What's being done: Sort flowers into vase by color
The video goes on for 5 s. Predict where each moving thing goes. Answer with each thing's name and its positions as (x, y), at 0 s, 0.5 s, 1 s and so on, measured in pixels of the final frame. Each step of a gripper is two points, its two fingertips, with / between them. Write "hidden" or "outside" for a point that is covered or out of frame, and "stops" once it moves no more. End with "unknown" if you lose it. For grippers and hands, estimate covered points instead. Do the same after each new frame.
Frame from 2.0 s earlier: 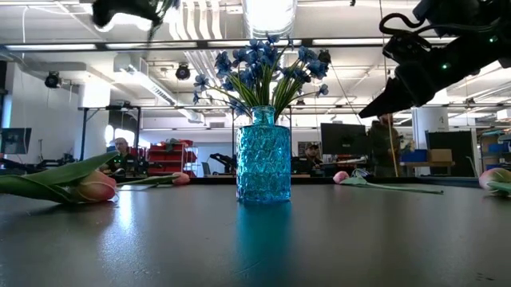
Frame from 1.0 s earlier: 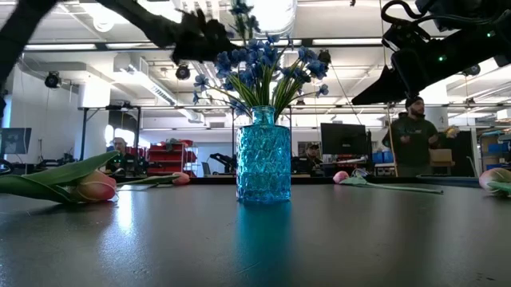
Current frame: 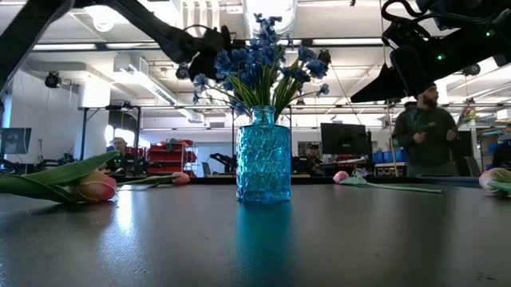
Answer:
blue flower bunch: (263, 56) (259, 54) (259, 54) (262, 52) (263, 49) (262, 46) (264, 43) (268, 43) (275, 45) (284, 45) (281, 41)
left gripper: (259, 75)/(255, 77) (255, 75)/(251, 77) (254, 77)/(250, 79) (255, 78)/(251, 79) (255, 77)/(251, 79) (254, 75)/(250, 76) (254, 72)/(250, 73) (257, 67)/(253, 69) (258, 62)/(254, 64) (258, 58)/(254, 60) (254, 48)/(250, 49)

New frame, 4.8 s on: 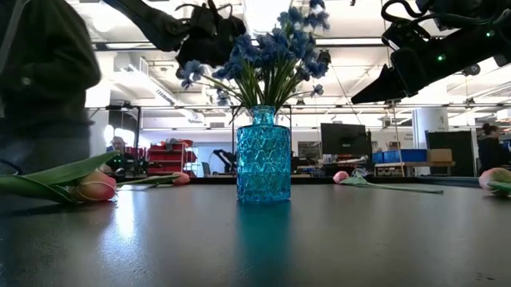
blue flower bunch: (289, 45) (268, 35) (275, 32) (269, 24) (263, 17) (259, 15) (266, 17) (300, 17) (354, 27) (375, 28) (377, 30)
left gripper: (258, 56)/(254, 57) (249, 36)/(245, 37) (255, 42)/(252, 44) (258, 26)/(254, 27) (260, 10)/(256, 10) (262, 0)/(258, 0) (260, 0)/(253, 0) (252, 3)/(242, 2) (233, 12)/(228, 8) (211, 26)/(207, 23) (209, 40)/(205, 37)
right gripper: (352, 104)/(350, 100) (348, 93)/(346, 88) (348, 93)/(346, 88) (321, 63)/(317, 57) (294, 32)/(288, 25) (268, 17)/(261, 10) (261, 14)/(256, 10) (294, 8)/(291, 5) (343, 22)/(341, 19) (361, 51)/(358, 47) (354, 49)/(352, 45)

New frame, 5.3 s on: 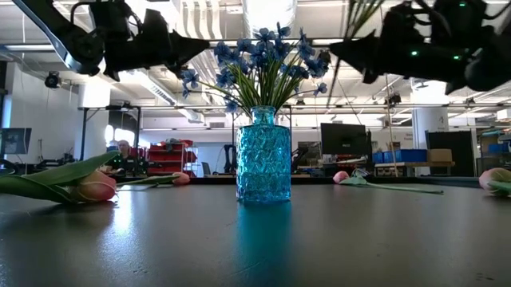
blue flower bunch: (353, 30) (315, 30) (295, 36) (287, 41) (286, 42) (285, 41) (284, 44) (283, 46) (301, 45) (280, 45) (250, 50)
blue flower bunch: (258, 79) (257, 79) (253, 79) (251, 80) (250, 80) (250, 80) (250, 80) (251, 81) (237, 89) (231, 90) (225, 91)
clear glass vase: hidden hidden hidden hidden hidden hidden hidden hidden (248, 164) (243, 164) (237, 164)
left gripper: (211, 45)/(207, 42) (211, 45)/(207, 42) (211, 45)/(207, 42) (211, 45)/(207, 42) (212, 45)/(208, 43) (196, 77)/(189, 70) (212, 106)/(207, 101) (228, 135)/(225, 132) (232, 133)/(229, 130) (231, 134)/(228, 131) (228, 135)/(225, 132)
right gripper: (331, 50)/(329, 46) (293, 54)/(291, 50) (275, 65)/(272, 61) (266, 78)/(263, 75) (265, 79)/(263, 76) (265, 77)/(263, 73) (263, 81)/(261, 77) (262, 84)/(259, 81) (259, 94)/(257, 91) (248, 92)/(246, 89) (235, 97)/(233, 95)

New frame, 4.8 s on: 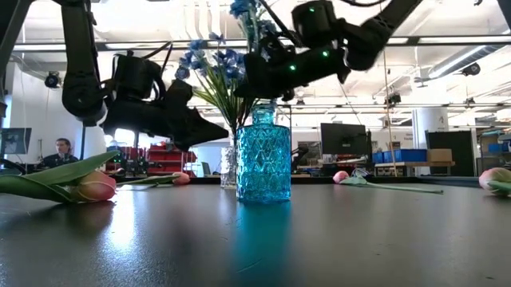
blue flower bunch: (254, 49) (244, 52) (237, 54) (233, 56) (232, 58) (232, 60) (232, 61) (233, 62) stops
right gripper: (236, 96)/(233, 93) (235, 100)/(233, 97) (231, 101)/(229, 98) (229, 98)/(226, 95) (232, 102)/(229, 99) (233, 107)/(230, 104) (233, 108)/(231, 105) (234, 107)/(232, 104) (235, 107)/(232, 104) (235, 100)/(232, 97) (236, 90)/(232, 87)

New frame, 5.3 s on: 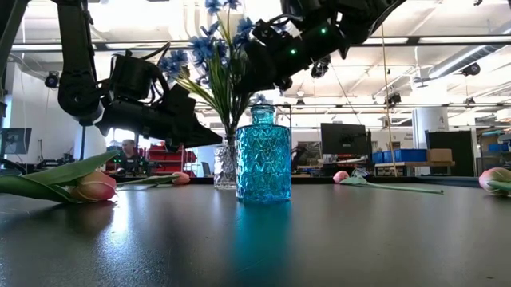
blue flower bunch: (234, 66) (229, 66) (228, 66) (231, 66) (241, 65) (254, 67) (267, 69) stops
blue flower bunch: (215, 90) (213, 90) (214, 90) (214, 90) (220, 90) (234, 90) (249, 89) stops
left gripper: (223, 141)/(221, 138) (223, 141)/(221, 138) (223, 141)/(221, 138) (217, 140)/(215, 137) (219, 157)/(216, 154) (234, 162)/(230, 160) (250, 167)/(243, 166) (229, 153)/(223, 151) (207, 138)/(203, 136) (190, 127)/(188, 124) (190, 129)/(188, 126)
right gripper: (238, 93)/(232, 88) (239, 99)/(231, 95) (243, 83)/(235, 79) (260, 68)/(252, 65) (295, 74)/(291, 70) (299, 106)/(295, 102) (303, 137)/(299, 133) (327, 150)/(319, 147) (351, 163)/(340, 162) (368, 176)/(355, 175) (354, 187)/(349, 186)

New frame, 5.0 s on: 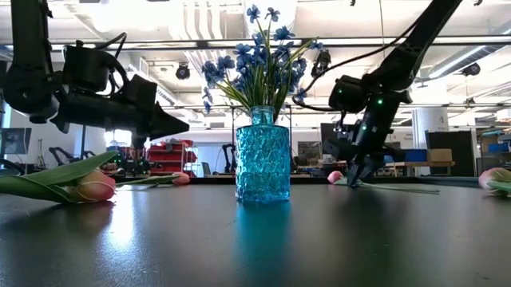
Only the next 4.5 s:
pink tulip: (370, 183) (360, 104) (372, 53) (342, 47) (275, 37) (263, 46) (258, 57) (254, 69) (247, 73) (238, 68)
right gripper: (354, 187)/(349, 186) (350, 105)/(345, 103) (355, 34)/(351, 32) (339, 0)/(335, 0) outside outside outside (246, 8)/(244, 6) (249, 27)/(243, 17) (260, 36)/(248, 21)

